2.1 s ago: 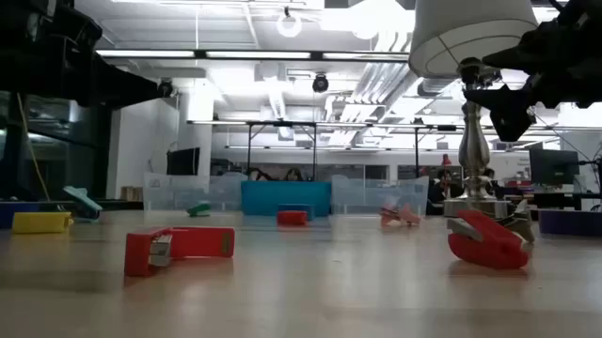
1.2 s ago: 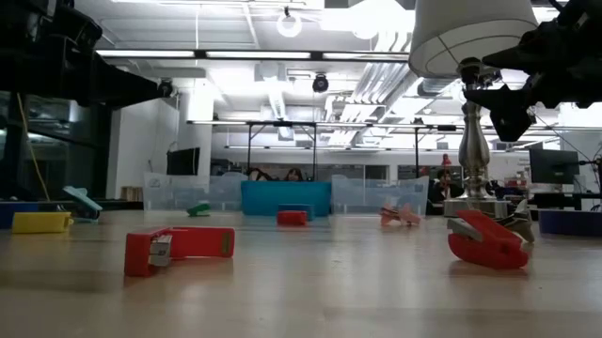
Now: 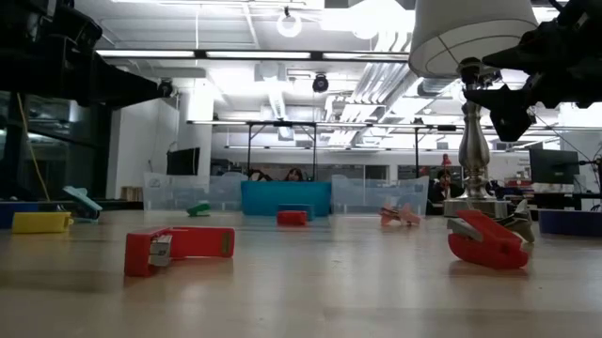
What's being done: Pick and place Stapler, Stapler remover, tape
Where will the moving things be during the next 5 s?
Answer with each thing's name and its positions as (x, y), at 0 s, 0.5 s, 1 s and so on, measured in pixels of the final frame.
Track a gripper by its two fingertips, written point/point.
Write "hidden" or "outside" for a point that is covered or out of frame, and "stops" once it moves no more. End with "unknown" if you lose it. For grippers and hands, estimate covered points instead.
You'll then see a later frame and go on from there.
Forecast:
robot's right gripper: (480, 67)/(464, 97) (471, 76)/(460, 103) (464, 76)/(459, 109) (461, 80)/(460, 115) (469, 126)/(488, 151) (485, 140)/(514, 155) (508, 157)/(542, 166) (541, 170)/(576, 176) (550, 202)/(584, 201) (541, 223)/(575, 220) (551, 228)/(568, 226)

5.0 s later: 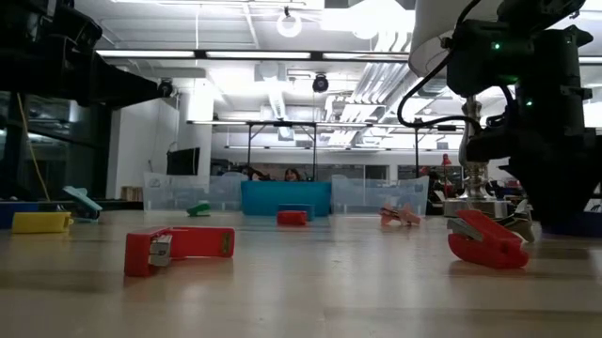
dark blue stapler: (574, 223) (572, 223) (496, 192) (421, 161) (361, 145) (376, 173) (399, 194) (396, 203) (393, 207) stops
robot's right gripper: (551, 228)/(568, 226) (556, 228)/(561, 227) (445, 171)/(449, 172) (377, 119)/(380, 120) (344, 144)/(347, 145) (379, 184)/(382, 183) (389, 195)/(393, 194) (387, 196)/(396, 196) (387, 192)/(400, 192) (374, 165)/(385, 168) (436, 146)/(445, 150)

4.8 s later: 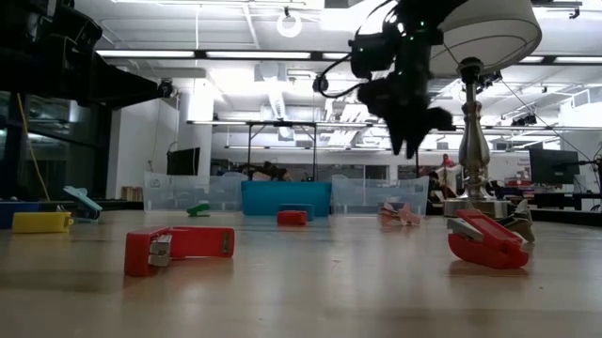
robot's right gripper: (400, 155)/(410, 158) (476, 135)/(479, 137) outside outside outside outside outside outside outside outside outside

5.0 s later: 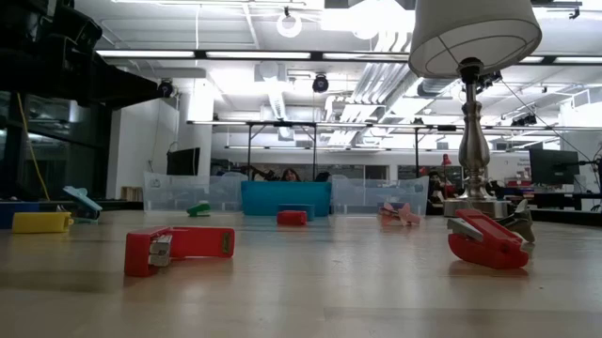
pink stapler: hidden hidden hidden (529, 129) (379, 139) (386, 173) (389, 184) (391, 189) (390, 196) stops
robot's right gripper: outside outside outside (505, 120)/(508, 121) (367, 130)/(369, 131) (374, 168)/(376, 169) (383, 180)/(385, 181) (384, 181)/(387, 182) (379, 179)/(390, 183) (366, 156)/(379, 163) (426, 153)/(441, 158)

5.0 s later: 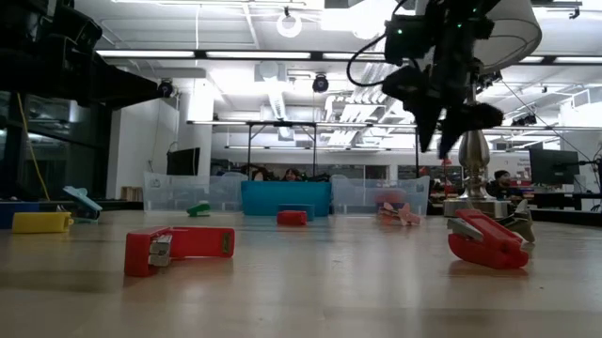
gray staple remover: (515, 223) (515, 223) (515, 223) (517, 223) (522, 222) (520, 222) (506, 216) (447, 191) (360, 155) (305, 145) (307, 166)
robot's right gripper: (426, 153)/(441, 158) (447, 151)/(477, 156) (454, 174)/(502, 179) (463, 216)/(521, 217) (477, 227)/(533, 227) (497, 227)/(528, 226) (503, 226)/(517, 226) (397, 169)/(407, 175) (322, 133)/(327, 140) (298, 143)/(303, 148) (306, 169)/(312, 171)

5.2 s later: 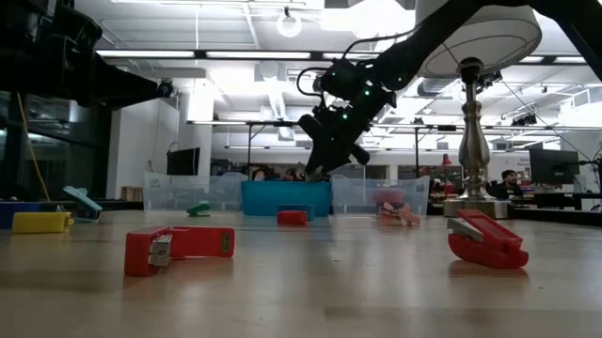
robot's right gripper: (306, 172)/(313, 174) (304, 170)/(317, 176) (301, 161)/(316, 170) (344, 132)/(356, 143) (436, 149)/(429, 151) (436, 197)/(420, 195) (412, 205)/(395, 201) (412, 205)/(392, 200) (413, 205)/(392, 201) (411, 222)/(390, 217) (401, 225)/(388, 222)

